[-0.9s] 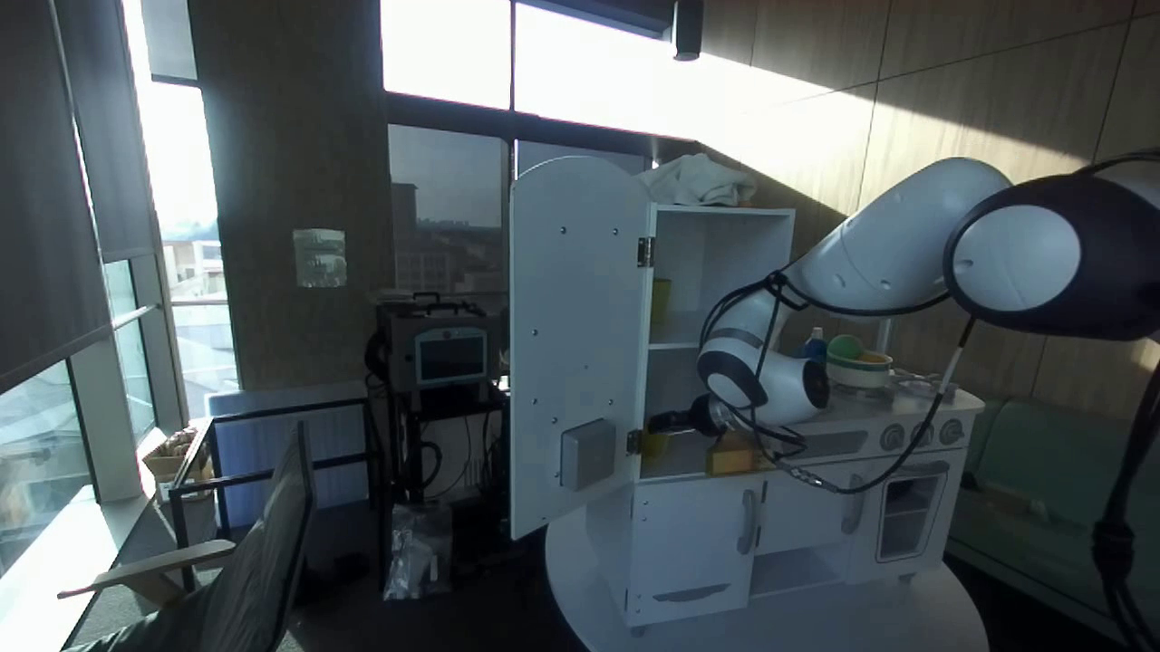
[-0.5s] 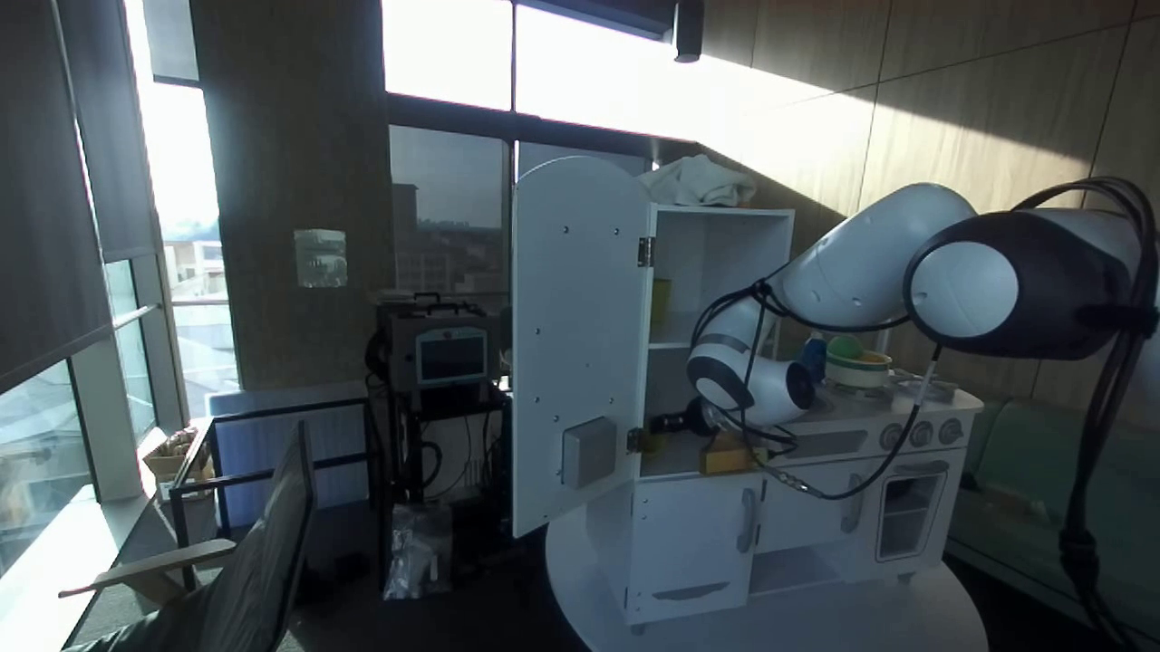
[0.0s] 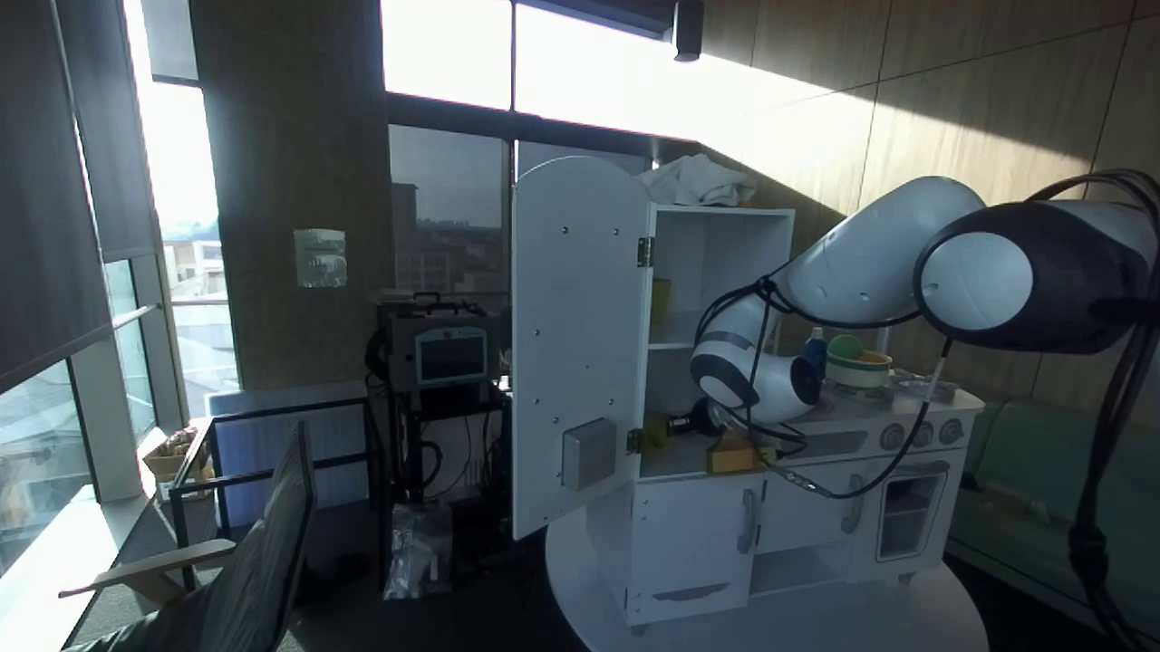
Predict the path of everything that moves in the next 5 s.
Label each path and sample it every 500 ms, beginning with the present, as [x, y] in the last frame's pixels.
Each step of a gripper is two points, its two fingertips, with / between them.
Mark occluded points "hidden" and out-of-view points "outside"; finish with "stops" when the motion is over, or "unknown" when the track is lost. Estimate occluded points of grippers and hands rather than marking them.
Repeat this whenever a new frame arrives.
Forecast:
yellow cup: [654, 431] [680, 446] [688, 453] [695, 458] [705, 455] [719, 469] [741, 461] [763, 454] [786, 437] [816, 392] [824, 345]
gripper: [672, 433]/[668, 434] [695, 453]/[691, 453] [718, 473]/[714, 472] [717, 472]/[713, 472] [727, 455]/[723, 454] [741, 460]/[737, 459] [755, 463]/[751, 461] [786, 448]/[782, 445] [809, 433]/[805, 430] [847, 387]/[843, 383] [854, 338]/[850, 334]

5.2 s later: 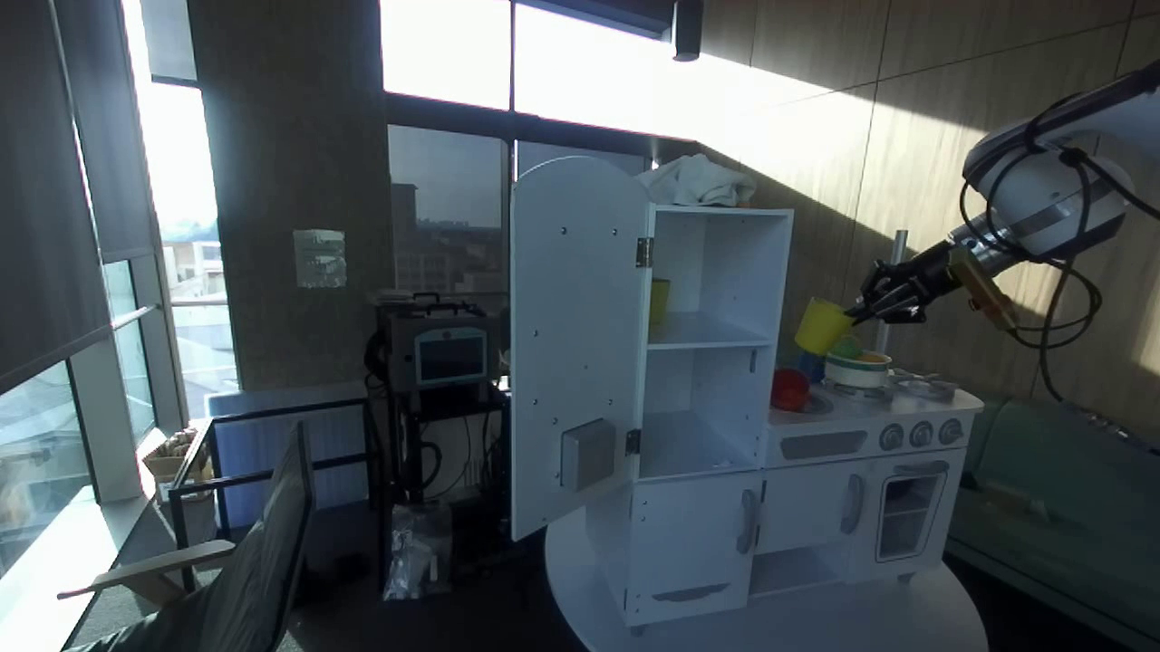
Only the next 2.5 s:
yellow cup: [823, 328] [809, 328] [810, 337] [809, 355] [823, 379] [820, 377]
gripper: [850, 325]/[846, 321] [832, 322]/[829, 318] [836, 336]/[833, 332] [832, 353]/[828, 349] [834, 359]/[823, 346] [868, 363]/[836, 336]

